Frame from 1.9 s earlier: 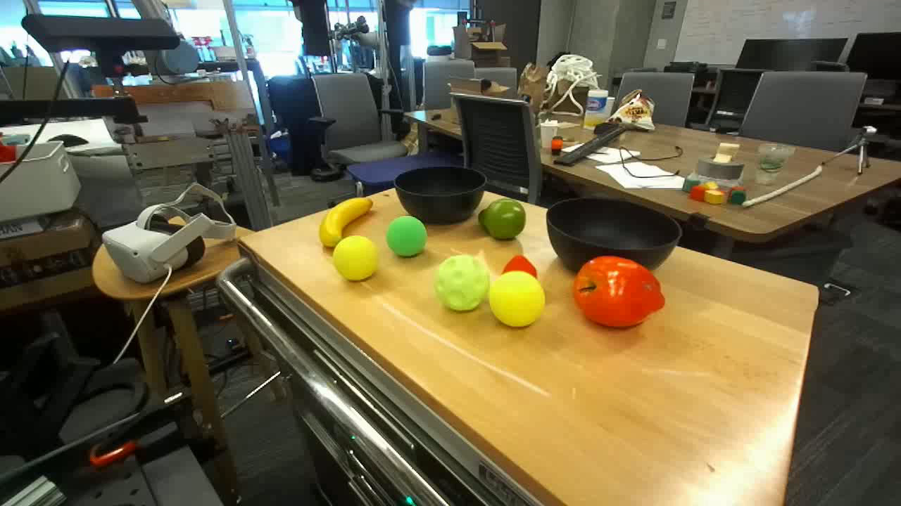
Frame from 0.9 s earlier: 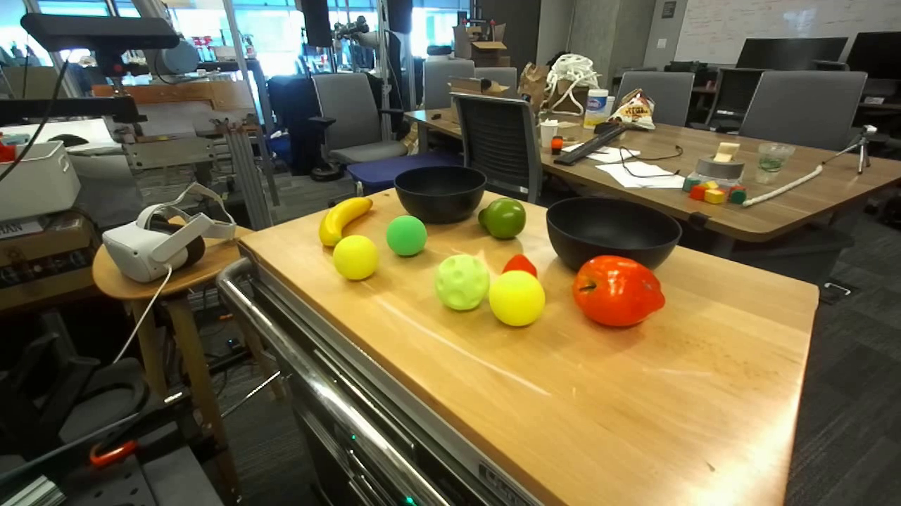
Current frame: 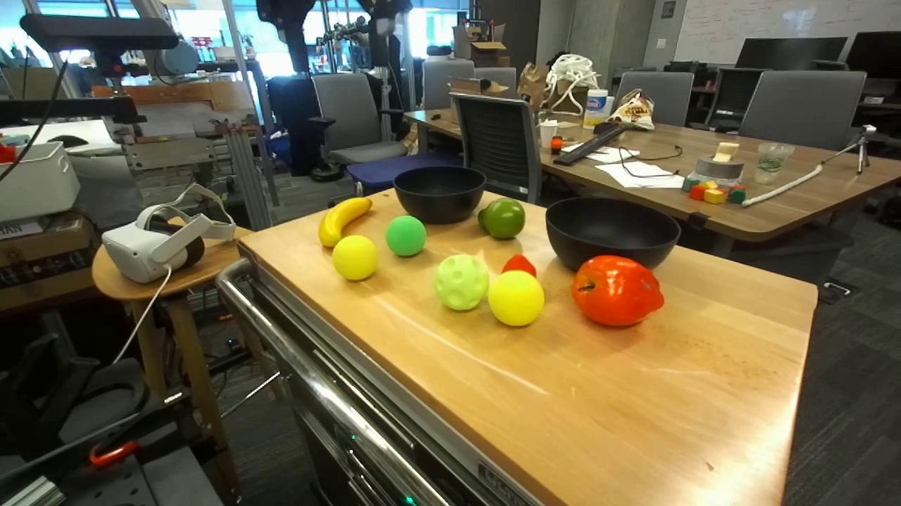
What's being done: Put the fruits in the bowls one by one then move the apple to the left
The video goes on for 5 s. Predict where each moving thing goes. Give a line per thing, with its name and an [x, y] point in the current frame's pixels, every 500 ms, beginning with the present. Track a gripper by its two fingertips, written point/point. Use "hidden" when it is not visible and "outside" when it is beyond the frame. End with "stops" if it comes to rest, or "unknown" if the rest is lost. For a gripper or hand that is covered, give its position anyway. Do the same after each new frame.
yellow banana: [342, 219] [342, 219] [342, 219] [342, 219] [342, 219] [342, 219] [341, 219] [339, 219] [350, 208] [382, 151] [426, 160]
gripper: [381, 66]/[307, 73] [312, 108]/[254, 102] [325, 125]/[267, 120] [370, 170]/[313, 165] [363, 166]/[310, 165] [370, 182]/[317, 194] [344, 216]/[289, 216] [337, 237]/[304, 237] [345, 232]/[322, 234] [378, 154]/[359, 164] [430, 193]/[410, 202]

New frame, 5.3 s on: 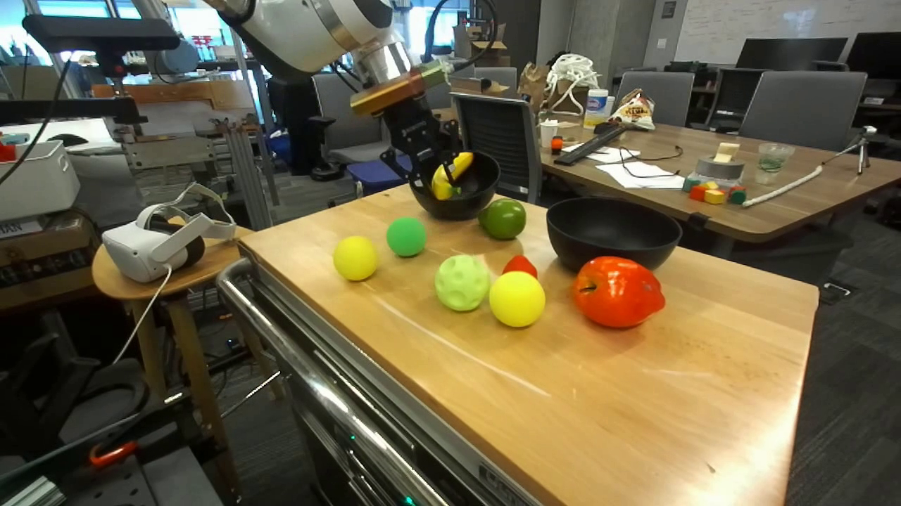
gripper: [452, 188]/[433, 197] [466, 151]/[432, 166] [449, 134]/[398, 145] [429, 98]/[370, 98] [435, 110]/[377, 116] [512, 96]/[452, 117] [514, 117]/[459, 132] [521, 135]/[465, 149] [518, 170]/[466, 182] [535, 171]/[484, 188] [535, 187]/[485, 204]

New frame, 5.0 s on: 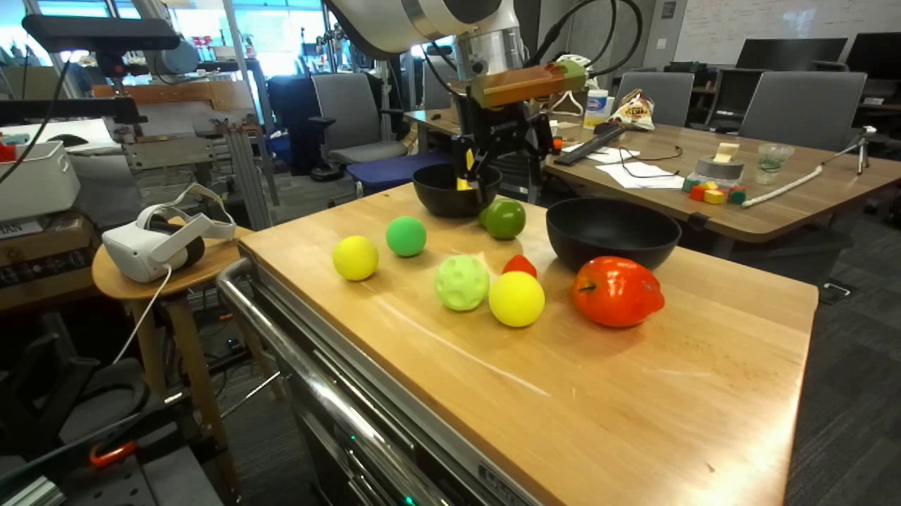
dark green avocado: [503, 219] [503, 219] [504, 218] [509, 194] [493, 138] [457, 125] [449, 176] [445, 190] stops
gripper: [535, 187]/[485, 204] [535, 196]/[486, 212] [531, 218]/[489, 231] [530, 217]/[493, 228] [519, 104]/[486, 125] [478, 135]/[445, 152] [471, 167]/[435, 181] [470, 81]/[418, 100] outside outside/[381, 8] [384, 92]/[329, 87]

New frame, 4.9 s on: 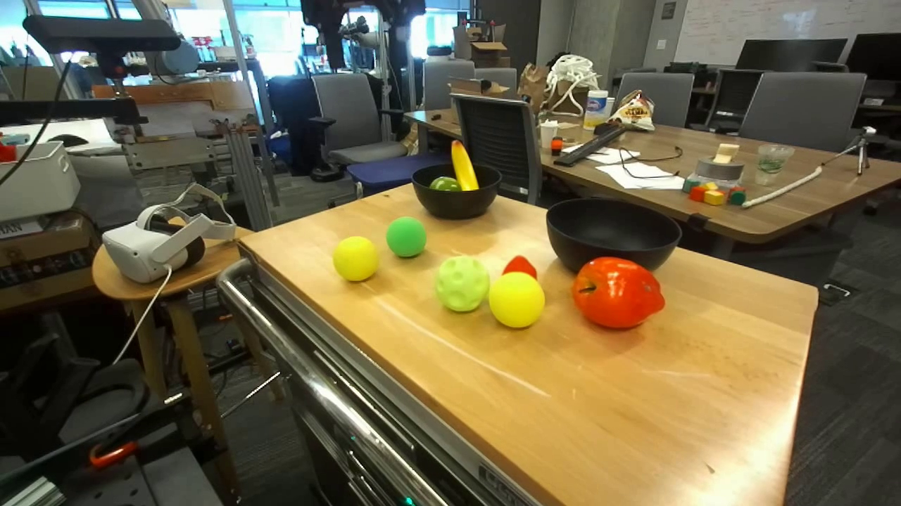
smooth green ball: [407, 236] [407, 236] [407, 236] [407, 236] [408, 236] [416, 233] [434, 216] [408, 216] [401, 214] stops
gripper: [402, 63]/[344, 67] [378, 96]/[323, 90] [412, 151]/[363, 158] [411, 206]/[367, 201] [414, 241]/[376, 229] [407, 256]/[392, 250] [405, 239]/[403, 238] [431, 207]/[406, 201] [436, 200]/[399, 184] [427, 219]/[391, 202] [406, 229]/[383, 217]

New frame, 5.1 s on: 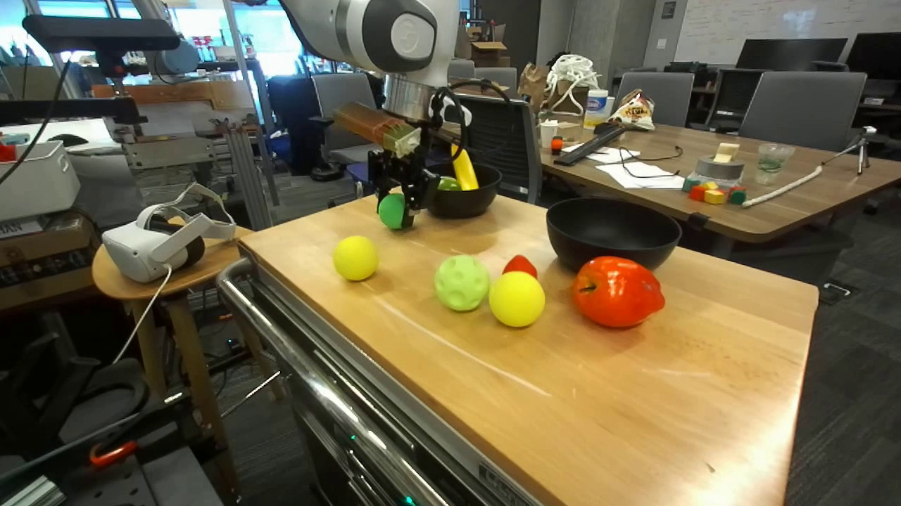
smooth green ball: [396, 212] [439, 183] [545, 91] [616, 156] [612, 195] [610, 247] [594, 243] [616, 253] [609, 253] [597, 252] [598, 252]
gripper: [406, 228]/[383, 216] [452, 198]/[426, 195] [571, 101]/[535, 113] [647, 169]/[608, 173] [640, 192]/[598, 186] [609, 111]/[554, 108] [437, 182]/[422, 146] [416, 222]/[407, 182] [420, 259]/[411, 220] [435, 290]/[421, 251] [451, 302]/[442, 280]

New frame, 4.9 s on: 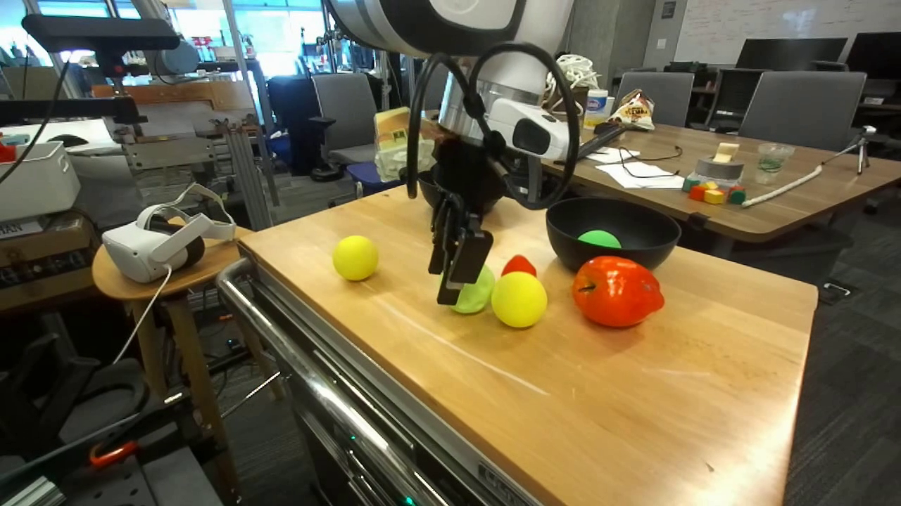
bumpy light green fruit: [467, 285] [485, 276] [510, 186] [567, 149] [609, 208] [625, 231] stops
gripper: [446, 305]/[436, 276] [467, 289]/[460, 276] [493, 184]/[483, 180] [561, 161]/[548, 160] [600, 194]/[571, 187] [579, 122]/[526, 110] [498, 171]/[457, 145] [466, 240]/[426, 212] [493, 283]/[446, 261] [515, 288]/[468, 267] [517, 291]/[483, 276]

